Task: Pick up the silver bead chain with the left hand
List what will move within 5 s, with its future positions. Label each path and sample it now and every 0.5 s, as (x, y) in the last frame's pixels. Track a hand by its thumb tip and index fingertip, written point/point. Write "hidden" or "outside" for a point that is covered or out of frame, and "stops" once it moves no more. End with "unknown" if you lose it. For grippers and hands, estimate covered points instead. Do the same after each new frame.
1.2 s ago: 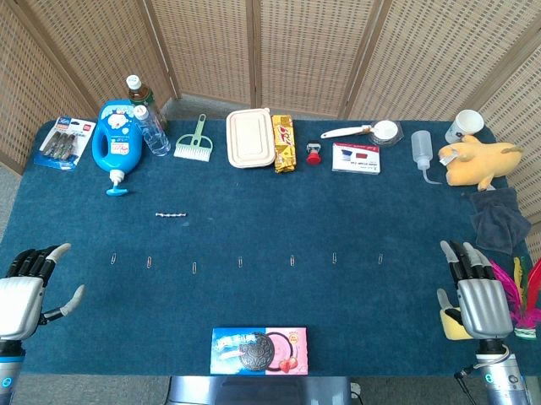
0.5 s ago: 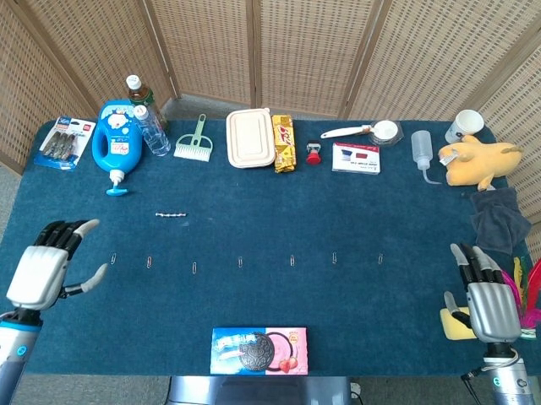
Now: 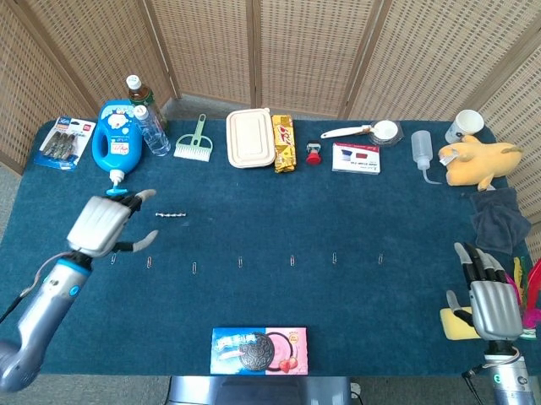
left robot hand: (156, 231)/(155, 192) (178, 214)/(185, 184) (185, 210)/(190, 195) (194, 213)/(191, 198) (193, 211)/(189, 202) (189, 212)/(186, 203) (188, 214)/(187, 204) (186, 216)/(189, 205) (184, 218)/(189, 206) stops

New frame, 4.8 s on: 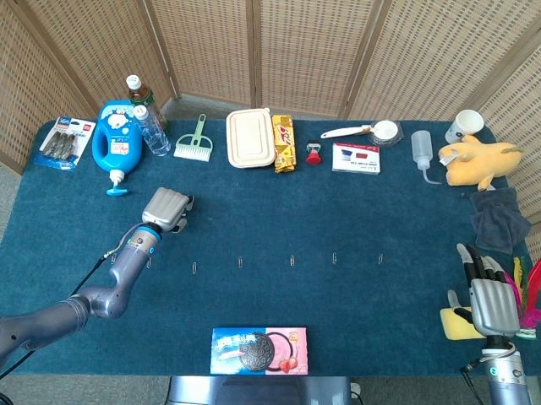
silver bead chain: (171, 215) (171, 215) (171, 215) (168, 214) (170, 212) (180, 213) (222, 237) (248, 255) (252, 262) (250, 257) (210, 210)
left robot hand: (185, 220)/(188, 208) (182, 219)/(186, 210) (182, 218)/(184, 213) (178, 219)/(180, 214) (181, 216)/(182, 212) (192, 219)/(194, 214) (232, 243)/(235, 239) (258, 261)/(262, 256) (262, 267)/(265, 262) (260, 262)/(264, 258) (220, 215)/(222, 211)
right robot hand: (451, 291)/(459, 245) (452, 292)/(461, 246) (452, 292)/(461, 246) (453, 293)/(462, 246) (450, 292)/(459, 245) (444, 291)/(451, 245) (439, 293)/(445, 246) (438, 292)/(443, 245) (441, 293)/(448, 246) (445, 294)/(452, 248) (440, 293)/(445, 246)

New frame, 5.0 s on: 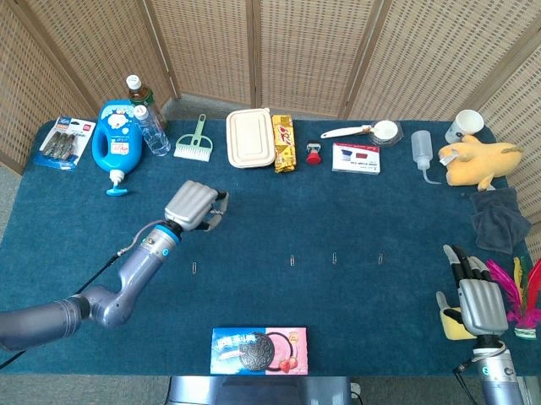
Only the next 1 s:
silver bead chain: (210, 210) (210, 212) (223, 222)
left robot hand: (220, 215)/(222, 211) (220, 212)/(223, 196) (194, 220)/(206, 180)
right robot hand: (440, 293)/(445, 246) (436, 292)/(442, 246) (447, 286)/(456, 240)

